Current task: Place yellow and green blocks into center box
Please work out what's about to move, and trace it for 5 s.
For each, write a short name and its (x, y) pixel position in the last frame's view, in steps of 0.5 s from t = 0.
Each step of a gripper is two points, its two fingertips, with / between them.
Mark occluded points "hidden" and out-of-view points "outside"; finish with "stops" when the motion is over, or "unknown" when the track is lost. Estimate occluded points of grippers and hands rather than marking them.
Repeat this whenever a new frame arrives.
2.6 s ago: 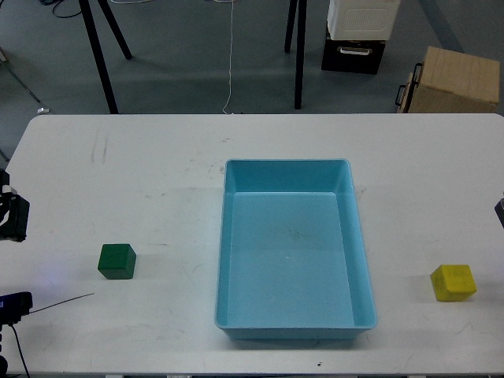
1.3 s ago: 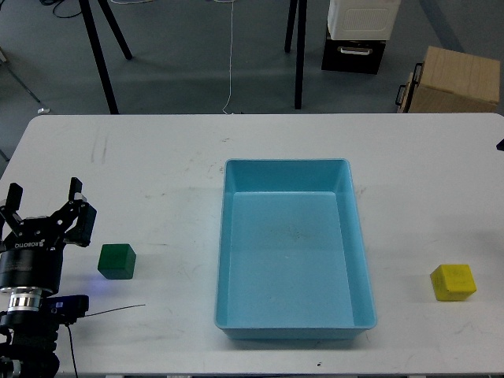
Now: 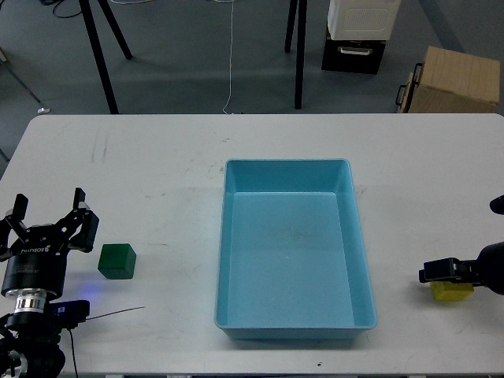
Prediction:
yellow block: (452, 283) (425, 245) (365, 182) (316, 242) (314, 258) stops
robot's left gripper: (29, 195)/(82, 190) (29, 192)/(83, 188) (30, 194)/(83, 190) (33, 194)/(86, 189) (32, 188)/(85, 183) (32, 181)/(85, 177) (29, 173)/(84, 171) outside/(55, 161) outside/(11, 115) outside/(47, 45) (150, 40)/(168, 101)
robot's right gripper: (423, 274)/(457, 279) (444, 261)/(444, 261) (343, 183)/(343, 183) (290, 242)/(330, 232) (284, 164)/(325, 173) outside/(373, 40) outside/(468, 49) outside outside outside outside/(500, 199)

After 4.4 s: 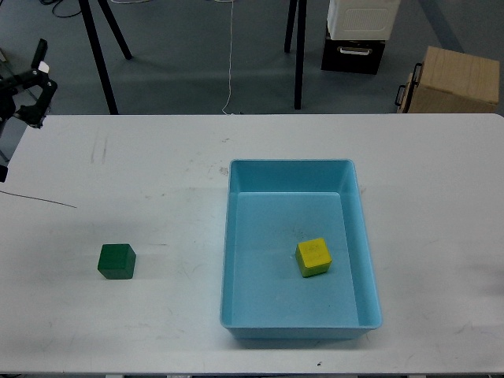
green block: (117, 261) (117, 261) (117, 261) (117, 261) (117, 261) (117, 262) (120, 261) (135, 246) (235, 190) (304, 218) (311, 245)
robot's left gripper: outside/(27, 44) (135, 31)/(161, 93) (220, 209)/(183, 220) (136, 237)/(94, 224) (134, 245)/(92, 235) (140, 257)/(99, 246) (136, 257)/(117, 252) (132, 237)/(132, 237) (245, 180)/(245, 180) (311, 197)/(309, 196) (321, 212)/(292, 200)
robot's right gripper: outside outside/(501, 199) outside/(497, 199) outside/(501, 205) outside/(502, 206) outside outside outside outside stops

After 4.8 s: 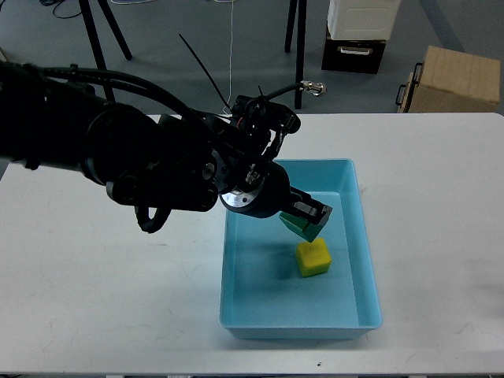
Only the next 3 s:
green block: (305, 219) (322, 286) (335, 309) stops
robot's left gripper: (318, 209)/(298, 200) (323, 224)/(286, 209) (394, 112)/(351, 117) outside outside/(226, 3) outside (16, 102)/(84, 109)
robot's right gripper: outside outside outside outside outside outside/(492, 188) outside/(477, 214)

